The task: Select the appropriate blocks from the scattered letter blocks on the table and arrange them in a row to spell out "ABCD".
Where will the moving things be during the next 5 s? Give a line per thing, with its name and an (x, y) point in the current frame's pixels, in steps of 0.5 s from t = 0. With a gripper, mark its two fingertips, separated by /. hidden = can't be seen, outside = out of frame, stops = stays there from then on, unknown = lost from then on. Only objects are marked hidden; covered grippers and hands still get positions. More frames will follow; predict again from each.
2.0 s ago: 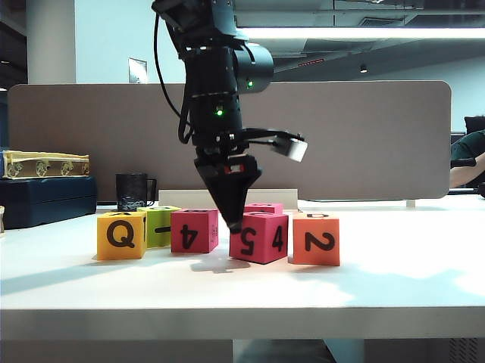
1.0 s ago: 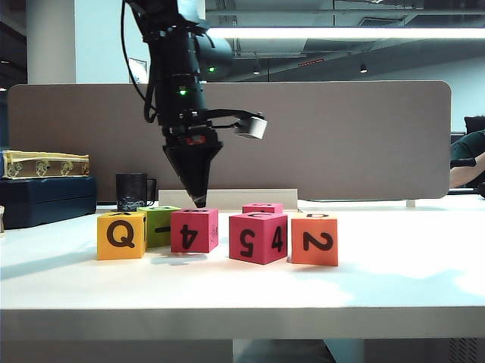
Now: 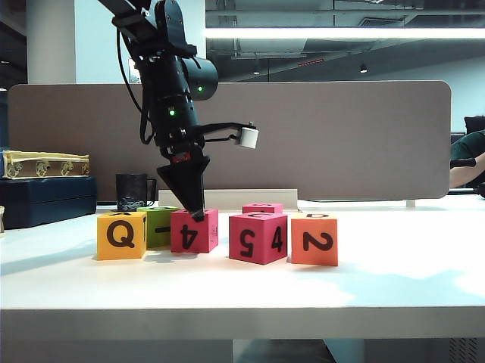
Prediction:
pink block marked B, T and 4: (194, 231) (196, 230) (202, 212) (214, 168) (199, 190) (191, 216) (189, 233) stops
robot's left gripper: (204, 209)/(201, 220) (207, 221)/(207, 228) (205, 201)/(214, 206) (203, 166)/(230, 161) (186, 195)/(219, 189) (179, 212)/(212, 208) (177, 229)/(212, 227) (164, 232)/(217, 229) (177, 164)/(223, 157) (164, 87)/(190, 84) (160, 72)/(161, 72)
robot's right gripper: (374, 3)/(374, 3) (374, 3)/(374, 3) (374, 2)/(374, 2) (372, 1)/(372, 1) (371, 0)/(371, 0) (371, 0)/(371, 0) (371, 0)/(371, 0) (371, 0)/(371, 0) (367, 10)/(367, 10) (341, 90)/(341, 90) (363, 129)/(363, 129)

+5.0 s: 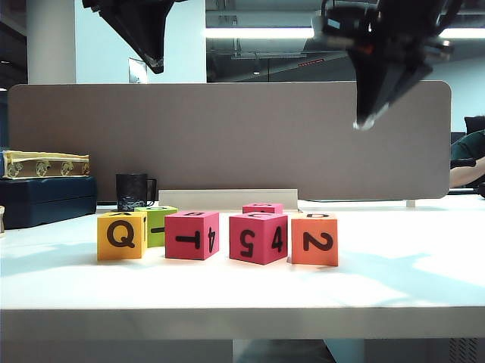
pink block marked B, T and 4: (192, 235) (192, 235) (192, 235) (191, 235) (185, 235) (170, 235) (155, 236) (150, 236) (146, 236) stops
pink block marked C, 5 and 4: (258, 237) (258, 237) (255, 237) (243, 237) (226, 236) (212, 235) (198, 235) (194, 236) (189, 236) stops
orange block marked D and 2: (314, 239) (314, 239) (307, 239) (287, 237) (270, 236) (256, 234) (242, 234) (239, 234) (235, 234) stops
yellow block marked A and Q: (122, 235) (122, 235) (122, 235) (122, 235) (122, 235) (120, 235) (114, 236) (110, 236) (107, 236) stops
robot's left gripper: (160, 72)/(160, 72) (151, 34)/(151, 34) outside outside outside outside outside (99, 5)/(99, 5) (89, 6)/(89, 6) (98, 5)/(98, 5) (99, 5)/(99, 5)
robot's right gripper: (363, 132)/(363, 132) (360, 201)/(360, 201) (335, 228)/(335, 228) (319, 228)/(319, 228) (299, 234)/(299, 234) (284, 225)/(284, 225) (264, 237)/(264, 237) (277, 222)/(277, 222) (259, 200)/(259, 200) (253, 210)/(253, 210) (252, 217)/(252, 217)

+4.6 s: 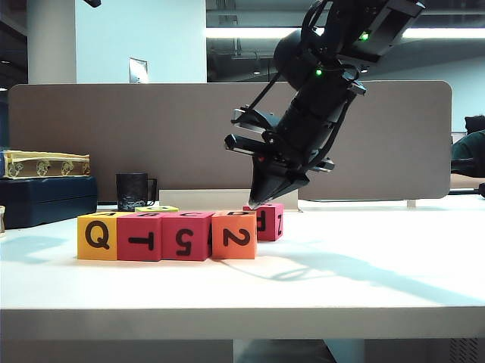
robot's left gripper: (98, 5)/(98, 5) (99, 5)/(99, 5) (99, 5)/(99, 5) (99, 5)/(99, 5) (99, 5)/(99, 5) (103, 32)/(104, 32) (95, 89)/(95, 89) (56, 91)/(57, 91) (49, 97)/(49, 97) (49, 97)/(49, 97) (32, 69)/(32, 69)
robot's right gripper: (253, 210)/(253, 210) (251, 217)/(251, 217) (246, 219)/(246, 219) (263, 211)/(263, 211) (273, 220)/(273, 220) (273, 172)/(273, 172) (233, 64)/(233, 64) (247, 83)/(247, 83) (241, 82)/(241, 82) stops

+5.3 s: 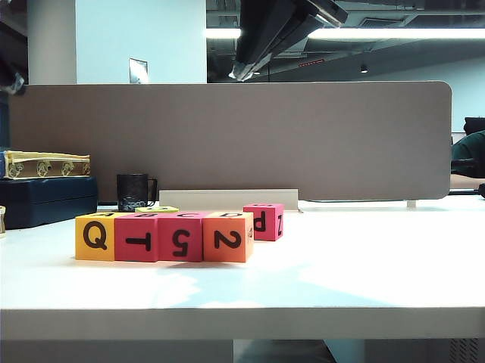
robot's left gripper: (21, 90)/(21, 90) outside outside outside stops
robot's right gripper: (241, 82)/(241, 82) (241, 82)/(241, 82) (241, 81)/(241, 81) (241, 81)/(241, 81) (240, 81)/(240, 81) (265, 56)/(265, 56) (453, 21)/(453, 21) outside stops

